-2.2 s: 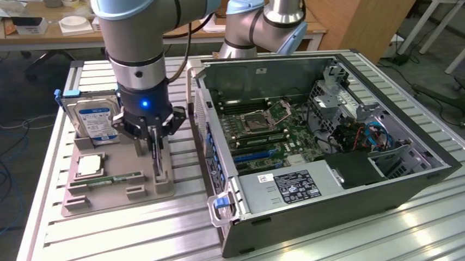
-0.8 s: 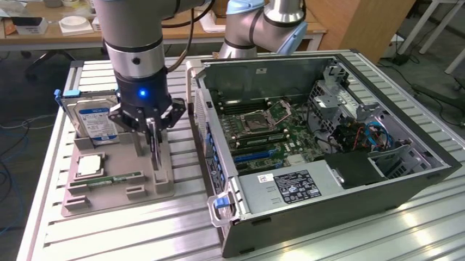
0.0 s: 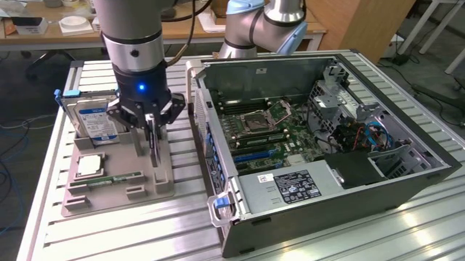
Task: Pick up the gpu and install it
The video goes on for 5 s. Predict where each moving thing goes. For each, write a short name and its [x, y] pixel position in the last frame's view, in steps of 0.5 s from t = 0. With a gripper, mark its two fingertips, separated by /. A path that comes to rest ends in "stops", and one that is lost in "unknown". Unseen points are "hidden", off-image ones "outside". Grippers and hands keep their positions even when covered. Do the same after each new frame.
graphics card: [153, 140] [152, 136] [152, 132] [151, 127] [150, 123] [149, 118] [149, 113] [147, 108] [147, 103] [146, 98] [145, 93]
gripper: [159, 137]/[150, 138] [158, 133]/[149, 134] [157, 129]/[148, 130] [156, 125]/[147, 126] [156, 122]/[147, 123] [155, 118]/[146, 119] [154, 113]/[145, 114] [153, 108]/[144, 109] [152, 103]/[142, 104] [152, 99]/[142, 100] [151, 94]/[141, 95]

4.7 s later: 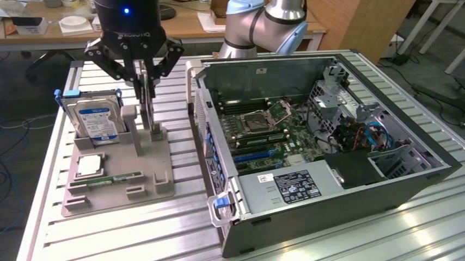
graphics card: [145, 96] [144, 91] [145, 88] [149, 88] [153, 87] [157, 87] [162, 86] [169, 86] [174, 86] [177, 86] [183, 85]
gripper: [151, 97]/[141, 98] [151, 93]/[140, 94] [150, 88]/[139, 89] [153, 88]/[142, 89] [157, 89]/[147, 89] [161, 89]/[151, 90] [168, 89]/[158, 89] [174, 88]/[164, 89] [178, 88]/[168, 89] [181, 88]/[171, 89] [184, 88]/[174, 89]

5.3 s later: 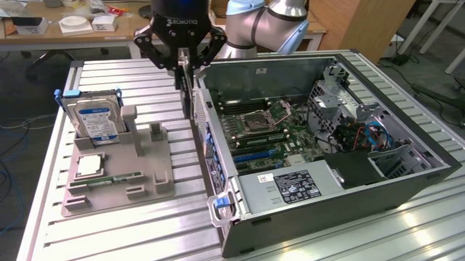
graphics card: [186, 85] [196, 84] [205, 84] [213, 83] [221, 83] [229, 83] [236, 82] [244, 82] [251, 81] [258, 81] [264, 80]
gripper: [189, 88]/[179, 89] [198, 87]/[189, 88] [206, 86]/[197, 87] [213, 85]/[204, 86] [222, 85]/[212, 85] [230, 84]/[221, 85] [237, 83]/[228, 84] [243, 83]/[235, 83] [250, 82]/[241, 83] [256, 82]/[247, 82] [262, 81]/[254, 82]

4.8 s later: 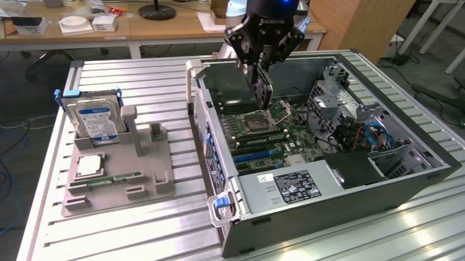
graphics card: [262, 80] [267, 80] [274, 79] [281, 79] [287, 79] [292, 78] [297, 77] [303, 77] stops
gripper: [259, 81]/[251, 82] [265, 81]/[257, 81] [272, 80]/[263, 81] [279, 80]/[271, 80] [285, 79]/[277, 80] [293, 79]/[285, 79] [304, 78]/[297, 79] stops

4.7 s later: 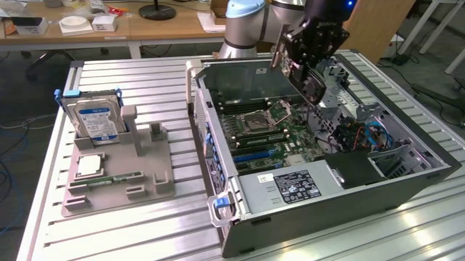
graphics card: [302, 75] [301, 73] [300, 73] [298, 72] [297, 72] [295, 72] [295, 72] stops

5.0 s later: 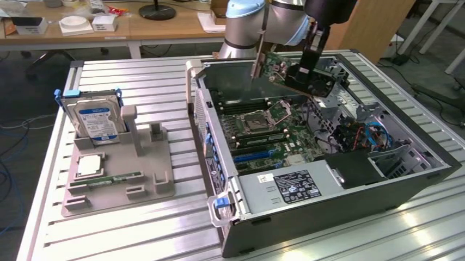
graphics card: [292, 73] [291, 74] [291, 76] [290, 77] [289, 78] [288, 80] [288, 82] [287, 83] [286, 86] stops
gripper: [301, 77]/[299, 82] [300, 77]/[300, 82] [300, 77]/[300, 82] [299, 78]/[300, 83] [299, 79]/[300, 84] [297, 81]/[300, 86] [296, 83]/[299, 88] [295, 84]/[298, 89] [294, 86]/[297, 91] stops

